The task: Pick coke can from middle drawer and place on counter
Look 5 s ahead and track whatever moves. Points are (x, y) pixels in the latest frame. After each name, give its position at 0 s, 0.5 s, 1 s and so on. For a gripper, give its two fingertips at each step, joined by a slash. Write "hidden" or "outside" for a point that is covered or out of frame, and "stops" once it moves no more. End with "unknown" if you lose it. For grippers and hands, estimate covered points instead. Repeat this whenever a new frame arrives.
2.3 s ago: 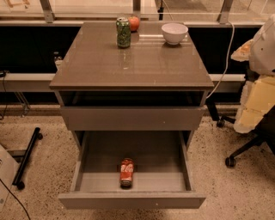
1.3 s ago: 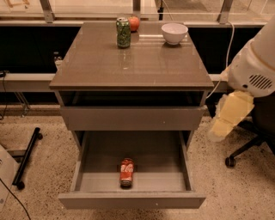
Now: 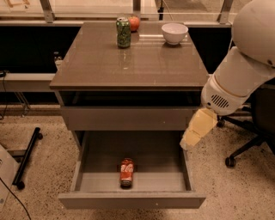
robot gripper with yellow fingers: (184, 146)/(209, 88) (164, 149)/(194, 103) (150, 151)/(183, 117) (143, 151)/(177, 127) (142, 151)/(179, 128) (135, 152)/(177, 137) (130, 153)/(173, 144) (127, 153)/(168, 149) (123, 153)/(163, 155) (122, 153)/(162, 157) (119, 155)/(157, 161)

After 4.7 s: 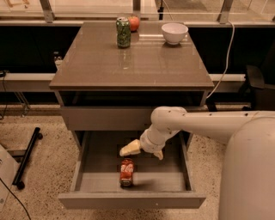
red coke can: (127, 173) (127, 173) (127, 173) (127, 173) (127, 174) (130, 175) (136, 176) (147, 167) (157, 157) (167, 145) (178, 127)
robot gripper with yellow fingers: (122, 153)/(161, 158) (118, 155)/(156, 163) (116, 158)/(150, 167) (114, 161)/(144, 171) (119, 168)/(135, 174) (123, 170)/(138, 174) (128, 171)/(144, 175) (139, 162)/(150, 162) (150, 153)/(156, 149) (160, 141)/(163, 135) (169, 126)/(174, 118)

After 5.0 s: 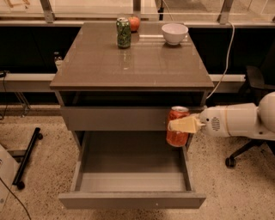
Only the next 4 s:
red coke can: (178, 127) (181, 103) (185, 86) (178, 75) (169, 61) (162, 55) (155, 51) (153, 51) (148, 55)
robot gripper with yellow fingers: (169, 126)/(174, 118) (171, 105)/(176, 97) (175, 89)/(179, 79) (167, 78)/(172, 68) (160, 64)/(164, 55) (152, 58)/(157, 48) (146, 55)/(151, 45) (144, 54)/(149, 46) (139, 57)/(144, 49)

